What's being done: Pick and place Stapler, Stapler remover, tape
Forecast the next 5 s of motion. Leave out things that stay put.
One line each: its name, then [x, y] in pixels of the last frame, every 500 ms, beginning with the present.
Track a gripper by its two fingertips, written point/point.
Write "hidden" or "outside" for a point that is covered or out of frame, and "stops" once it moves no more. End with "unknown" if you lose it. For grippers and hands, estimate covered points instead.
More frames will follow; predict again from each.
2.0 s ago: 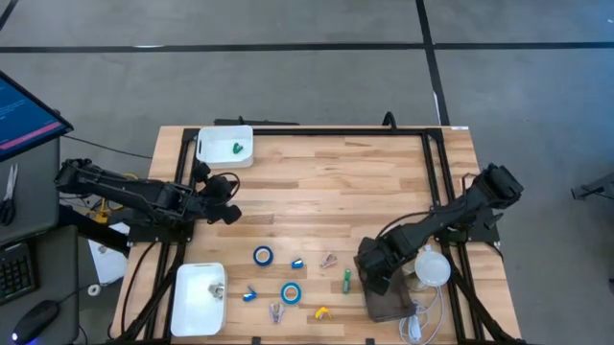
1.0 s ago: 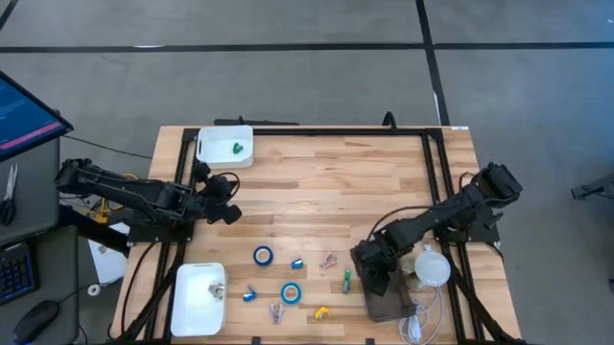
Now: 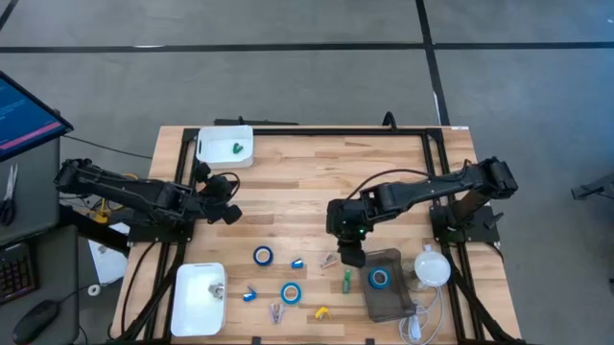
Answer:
pink staple remover: [329, 261] [329, 261] [329, 261] [329, 261] [324, 261] [324, 261] [324, 261] [323, 261] [323, 261] [323, 259] [316, 255]
robot's right gripper: [338, 252]/[338, 246] [333, 242]/[333, 236] [326, 237]/[326, 231] [332, 253]/[331, 247] [335, 263]/[334, 257] [332, 258]/[331, 252] [330, 256]/[329, 247] [327, 259]/[326, 250] [326, 259]/[325, 251] [324, 258]/[324, 252] [316, 253]/[315, 250]

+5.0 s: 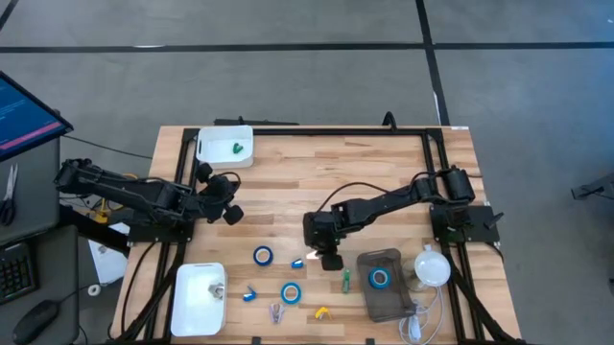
pink staple remover: [316, 255] [300, 237] [285, 231] [287, 215] [288, 201] [287, 190] stops
robot's left gripper: [240, 182]/[240, 182] [242, 183]/[242, 183] [248, 183]/[248, 183] [266, 178]/[266, 178] [265, 179]/[265, 179] [274, 187]/[274, 188] [279, 185]/[279, 185] [280, 186]/[280, 187] [283, 189]/[284, 190] stops
robot's right gripper: [316, 253]/[315, 250] [298, 235]/[298, 232] [281, 229]/[280, 226] [288, 206]/[287, 203] [293, 195]/[293, 192] [289, 185]/[289, 182] [294, 184]/[293, 181] [290, 183]/[290, 180] stops

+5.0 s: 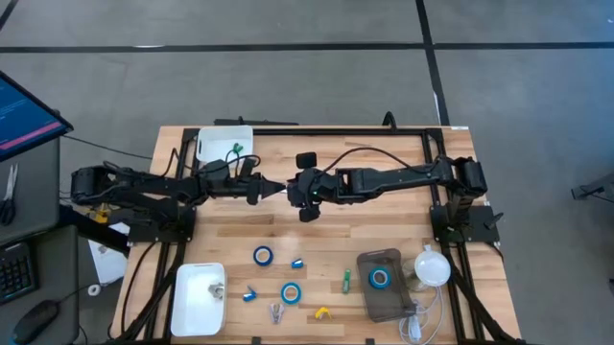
pink staple remover: [288, 190] [288, 190] [287, 189] [286, 194] [272, 206] [256, 220] [239, 233] [217, 262] [209, 288] [208, 290] [200, 294]
robot's left gripper: [286, 187]/[286, 188] [286, 187]/[286, 188] [286, 187]/[286, 187] [286, 193]/[286, 193] [270, 198]/[270, 198] [250, 214]/[250, 214] [236, 233]/[236, 234] [216, 260]/[215, 261] [204, 286]/[204, 286] stops
robot's right gripper: [288, 183]/[288, 180] [288, 183]/[288, 179] [292, 182]/[292, 177] [315, 175]/[315, 169] [340, 170]/[341, 166] [358, 175]/[359, 172] [360, 178]/[361, 175] [358, 178]/[359, 175] stops

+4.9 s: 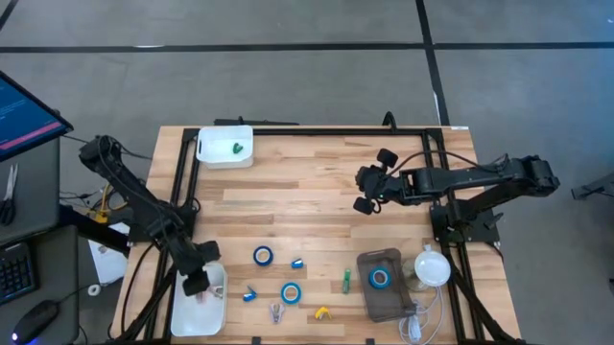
dark blue tape roll: [263, 256] [263, 256] [263, 256] [263, 256] [263, 256] [266, 251] [273, 222] [281, 205] [290, 194] [296, 189] [296, 186]
robot's left gripper: [203, 286]/[204, 290] [244, 255]/[244, 255] [266, 249]/[266, 249] [264, 244]/[263, 251] [263, 246]/[262, 254] [269, 245]/[269, 246] [282, 210]/[282, 211] [286, 193]/[286, 195] [296, 186]/[296, 187] [300, 181]/[300, 182] [300, 178]/[300, 180]
robot's right gripper: [356, 175]/[357, 172] [354, 176]/[356, 173] [354, 176]/[356, 173] [355, 176]/[357, 173] [356, 176]/[357, 173] [356, 176]/[357, 173] [358, 181]/[360, 178] [362, 180]/[364, 177] [360, 195]/[361, 191] [355, 182]/[356, 178] [351, 186]/[353, 182]

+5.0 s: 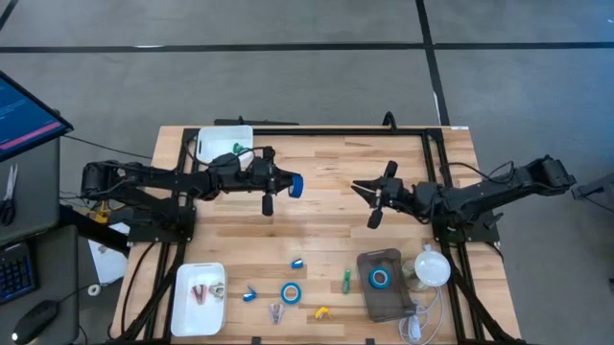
dark blue tape roll: [296, 186] [296, 186] [296, 186] [296, 186] [296, 186] [300, 184] [314, 187] [357, 212] [379, 251] [378, 263] [377, 276]
robot's right gripper: [351, 186]/[353, 182] [351, 186]/[352, 183] [327, 199]/[328, 191] [301, 205]/[302, 190] [294, 201]/[295, 191] [295, 194]/[296, 193] [308, 188]/[309, 187] [361, 221]/[362, 220] [382, 264]/[382, 263] [384, 279]/[384, 278] [377, 277]/[379, 272]

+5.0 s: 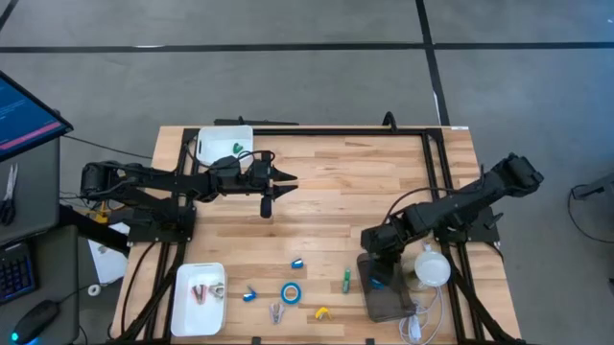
robot's left gripper: [297, 179]/[298, 186] [297, 179]/[298, 186] [297, 179]/[298, 186] [297, 179]/[298, 186] [297, 179]/[298, 186] [297, 179]/[298, 186] [297, 181]/[298, 188] [297, 185]/[297, 192] [298, 187]/[297, 194] [296, 190]/[296, 197] [295, 191]/[295, 198]
robot's right gripper: [377, 277]/[379, 271] [367, 275]/[369, 269] [348, 247]/[347, 243] [336, 232]/[335, 227] [328, 229]/[326, 224] [322, 230]/[319, 226] [330, 241]/[329, 241] [341, 257]/[341, 257] [341, 268]/[341, 268] [344, 279]/[344, 279] [346, 283]/[346, 281]

